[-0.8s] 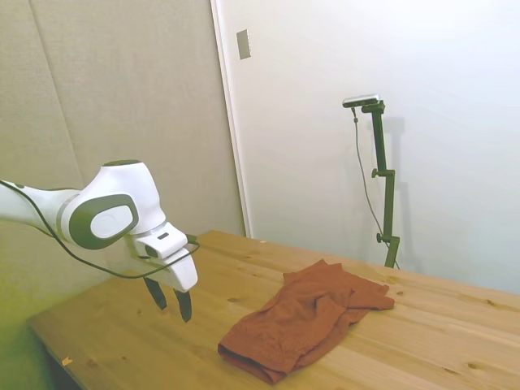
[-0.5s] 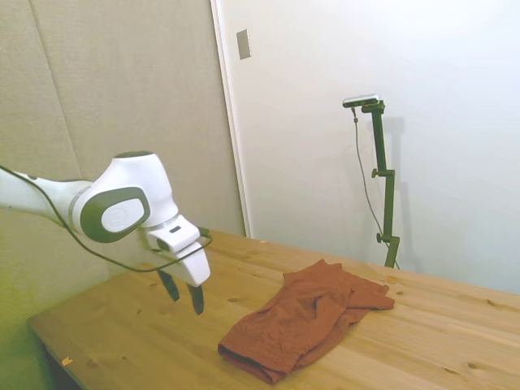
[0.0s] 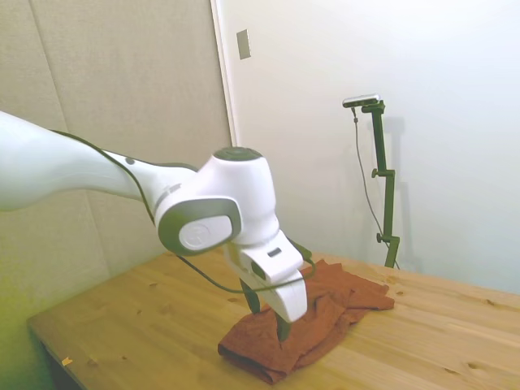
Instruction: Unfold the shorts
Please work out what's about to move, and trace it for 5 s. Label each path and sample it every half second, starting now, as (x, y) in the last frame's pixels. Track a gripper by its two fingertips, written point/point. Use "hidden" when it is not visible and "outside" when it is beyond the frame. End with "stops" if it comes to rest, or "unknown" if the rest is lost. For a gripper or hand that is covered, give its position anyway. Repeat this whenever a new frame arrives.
rust-orange shorts: (302, 319) (302, 319) (301, 319) (300, 319) (299, 318) (298, 318) (292, 315) (282, 314) stops
gripper: (282, 334)/(258, 310) (299, 368)/(275, 336) (293, 366)/(268, 334) (289, 361)/(265, 330) (287, 353)/(271, 334) (281, 343)/(276, 337) (258, 299)/(258, 299) (204, 270)/(204, 270) (203, 276)/(195, 271) (291, 268)/(271, 258) (345, 297)/(322, 277)

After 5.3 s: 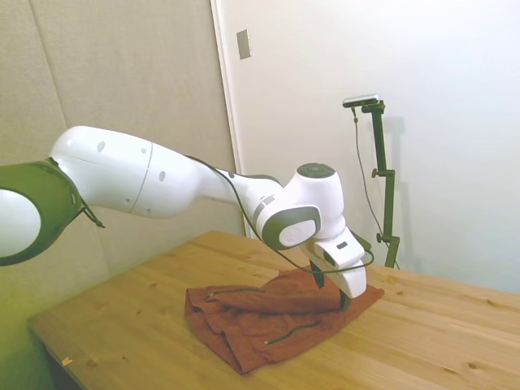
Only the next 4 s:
gripper: (344, 307)/(324, 286) (345, 307)/(326, 286) (341, 308)/(329, 294) (337, 295)/(334, 291) (311, 239)/(311, 239) (278, 223)/(278, 223) (262, 225)/(259, 224) (288, 238)/(278, 235) (271, 232)/(248, 225)

